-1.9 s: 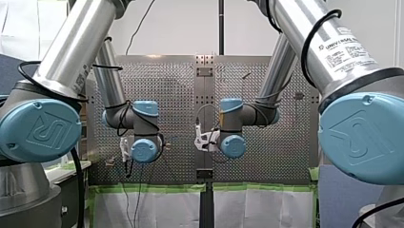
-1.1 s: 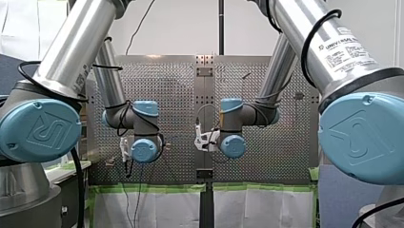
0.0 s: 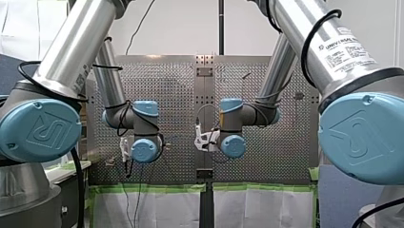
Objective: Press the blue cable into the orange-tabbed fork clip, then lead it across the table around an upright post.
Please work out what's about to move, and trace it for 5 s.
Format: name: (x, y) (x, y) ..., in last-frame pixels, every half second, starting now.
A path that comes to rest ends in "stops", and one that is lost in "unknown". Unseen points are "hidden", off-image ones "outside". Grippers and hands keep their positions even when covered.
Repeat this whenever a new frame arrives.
blue cable: (141, 169) (141, 170) (141, 171) (140, 172) (138, 167) (136, 162) (133, 166) (128, 173) (130, 173) (134, 171) (133, 170)
robot's left gripper: (159, 139) (158, 147) (158, 147) (158, 147) (158, 145) (153, 138) (149, 142) (138, 156) (144, 157) (147, 154) (146, 159)
robot's right gripper: (217, 134) (217, 134) (217, 134) (209, 144) (215, 146) (222, 134) (212, 140) (212, 154) (215, 165) (217, 162) (218, 167)

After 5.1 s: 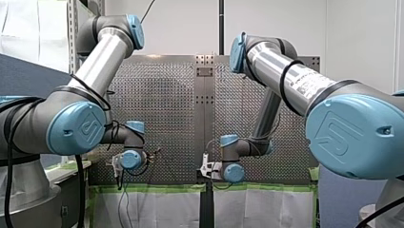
blue cable: (133, 170) (134, 169) (134, 168) (134, 167) (134, 166) (135, 162) (135, 162) (135, 162) (137, 163) (142, 165) (143, 165)
robot's left gripper: (146, 158) (145, 156) (146, 154) (145, 157) (145, 154) (143, 153) (143, 151) (139, 162) (142, 169) (148, 154) (152, 154)
robot's right gripper: (218, 168) (218, 168) (220, 168) (220, 168) (220, 164) (225, 160) stops

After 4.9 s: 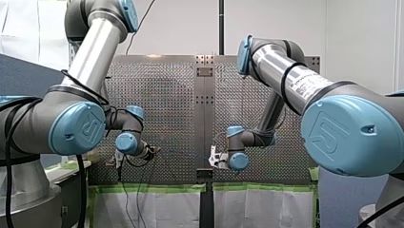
robot's left gripper: (151, 154) (152, 154) (153, 154) (163, 149) (167, 154) (167, 146) (168, 149) (169, 155) (168, 154) (170, 152) (170, 150)

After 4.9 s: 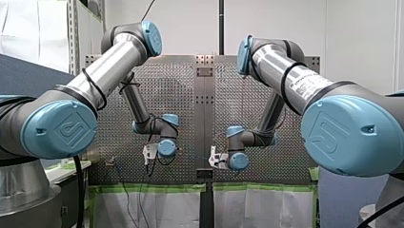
blue cable: (145, 165) (148, 162) (151, 159) (154, 156) (156, 153) (157, 152) stops
robot's left gripper: (170, 151) (172, 144) (177, 128) (183, 120) (186, 118) (186, 119) (191, 102) (195, 91) (197, 85) (200, 80) (202, 75)
robot's right gripper: (226, 161) (226, 162) (227, 144) (226, 123) (227, 101) (227, 77) (228, 73) (231, 67) (235, 63) (239, 62) (242, 61)

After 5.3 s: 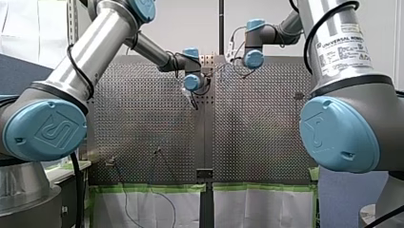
blue cable: (158, 149) (159, 147) (160, 147) (160, 146) (161, 145) (162, 145) (164, 144) (166, 143) (168, 141) (170, 140) (174, 137)
robot's left gripper: (207, 79) (212, 76) (217, 77) (218, 80) (217, 81) (216, 88) (216, 90) stops
robot's right gripper: (245, 58) (251, 56) (260, 57) (268, 60) (274, 69) (276, 88) (275, 101) (274, 110) (275, 113) (275, 119) (276, 122)

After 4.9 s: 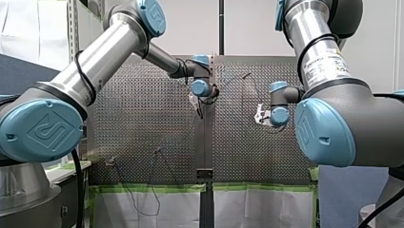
blue cable: (173, 139) (179, 133) (184, 131) (189, 128) (192, 125) (196, 123) (199, 121) (201, 120) stops
robot's left gripper: (216, 91) (216, 91) (216, 92) (215, 92) (215, 92) (215, 92) (215, 93) (215, 94) (213, 97) (211, 102) (214, 102)
robot's right gripper: (276, 121) (277, 131) (278, 138) (283, 148) (289, 154) (295, 163) (299, 173) (302, 176) (303, 173) stops

